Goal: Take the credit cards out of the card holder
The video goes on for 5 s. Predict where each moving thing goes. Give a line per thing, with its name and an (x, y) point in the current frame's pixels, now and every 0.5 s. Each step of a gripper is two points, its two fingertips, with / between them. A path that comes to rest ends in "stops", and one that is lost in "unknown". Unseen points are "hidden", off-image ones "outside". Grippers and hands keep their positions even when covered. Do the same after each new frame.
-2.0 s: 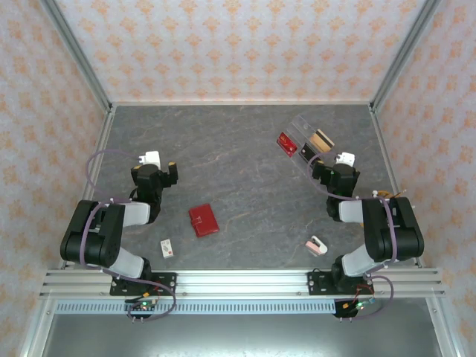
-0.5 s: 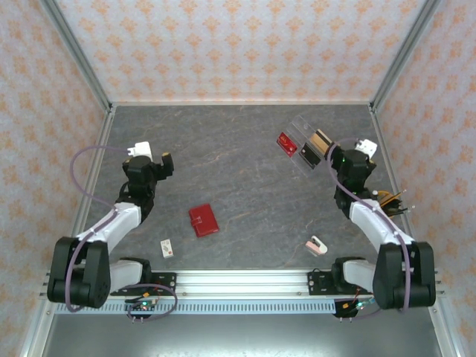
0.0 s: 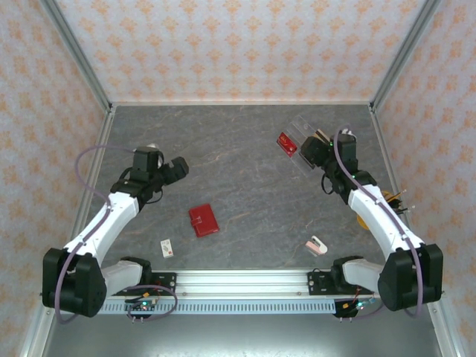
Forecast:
red card holder: (204, 220) (204, 220) (204, 220) (208, 220) (207, 213) (187, 199) (196, 197) (199, 197) (203, 198) (207, 199) (211, 199)
robot's left gripper: (159, 176)/(182, 165) (178, 215)/(200, 203) (186, 219)/(201, 210) (196, 220)/(204, 215) (199, 212)/(200, 212) (174, 188)/(174, 188) (203, 187)/(206, 188) (190, 177)/(215, 175) (150, 194)/(173, 179) (140, 197)/(163, 181) (147, 200)/(169, 184)
robot's right gripper: (310, 143)/(331, 158) (281, 151)/(304, 158) (281, 154)/(303, 161) (281, 155)/(303, 162) (281, 154)/(304, 161) (281, 154)/(304, 161) (284, 154)/(307, 161) (278, 159)/(302, 165) (227, 178)/(250, 175) (196, 194)/(220, 188) (209, 198)/(231, 189)

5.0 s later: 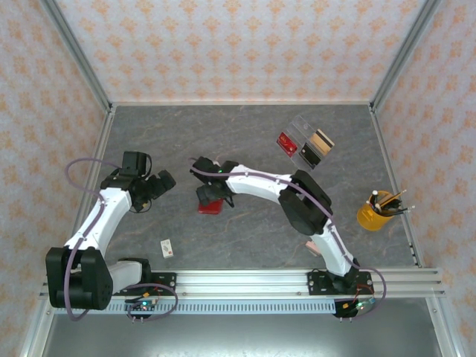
red card holder: (211, 199) (226, 197) (232, 196) (232, 196) (232, 196) (232, 196) (233, 196) stops
robot's left gripper: (147, 200)/(169, 184) (170, 199)/(189, 185) (203, 199)/(214, 190) (215, 202)/(223, 196) (221, 199)/(227, 193) (221, 198)/(226, 194) (223, 198)/(228, 194) (228, 191)/(229, 190) stops
robot's right gripper: (208, 198)/(231, 189) (228, 193)/(249, 190) (231, 193)/(244, 194) (234, 196)/(245, 197) (233, 196)/(244, 196) (235, 196)/(244, 196) (236, 195)/(244, 197) (239, 190)/(251, 192) (234, 189)/(248, 190) (245, 187)/(254, 188) (248, 188)/(256, 189)

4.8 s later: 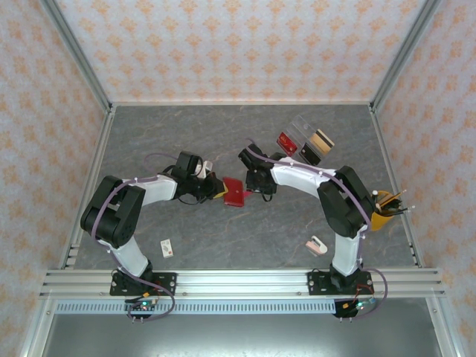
robot's left gripper: (226, 192)/(226, 191) (225, 193)/(226, 192) (225, 193)/(226, 192) (225, 193)/(225, 193) (225, 193)/(225, 193) (219, 196)/(226, 191) (192, 189)/(210, 177) (185, 193)/(205, 180) (205, 194)/(215, 188) (210, 194)/(219, 189) (218, 192)/(226, 187)
robot's right gripper: (253, 187)/(262, 189) (245, 190)/(253, 191) (242, 193)/(253, 194) (237, 200)/(253, 199) (242, 196)/(252, 195) (249, 191)/(249, 191) (235, 181)/(236, 181) (233, 180)/(233, 180) (254, 184)/(254, 184) (257, 189)/(257, 189) (258, 190)/(258, 190)

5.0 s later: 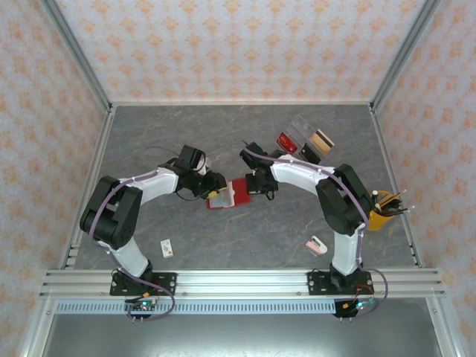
robot's left gripper: (219, 192)/(226, 187) (228, 191)/(235, 186) (237, 192)/(244, 188) (240, 190)/(243, 188) (237, 190)/(238, 190) (214, 192)/(221, 188) (214, 195)/(220, 191) (219, 194)/(225, 191) (227, 192)/(232, 189) (232, 191)/(236, 189) (235, 190)/(241, 186)
robot's right gripper: (258, 190)/(258, 190) (258, 191)/(258, 191) (259, 185)/(266, 185) (251, 188)/(253, 188) (250, 194)/(251, 194) (250, 193)/(251, 193) (250, 193)/(251, 194) (251, 193)/(251, 193) stops

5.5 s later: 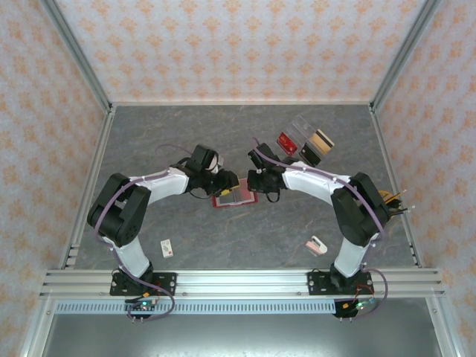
robot's left gripper: (231, 190)/(238, 185) (220, 194)/(227, 191) (220, 195)/(224, 192) (220, 195)/(224, 193) (202, 192)/(207, 189) (208, 191)/(212, 188) (215, 194)/(216, 193) (216, 193)/(217, 193) stops
robot's right gripper: (252, 186)/(256, 186) (247, 189)/(253, 190) (245, 191)/(251, 192) (235, 186)/(243, 187) (222, 186)/(231, 188) (224, 185)/(232, 188) (230, 186)/(235, 187) (231, 190)/(235, 191) (233, 191)/(234, 191) (236, 191)/(236, 191) (237, 192)/(237, 192)

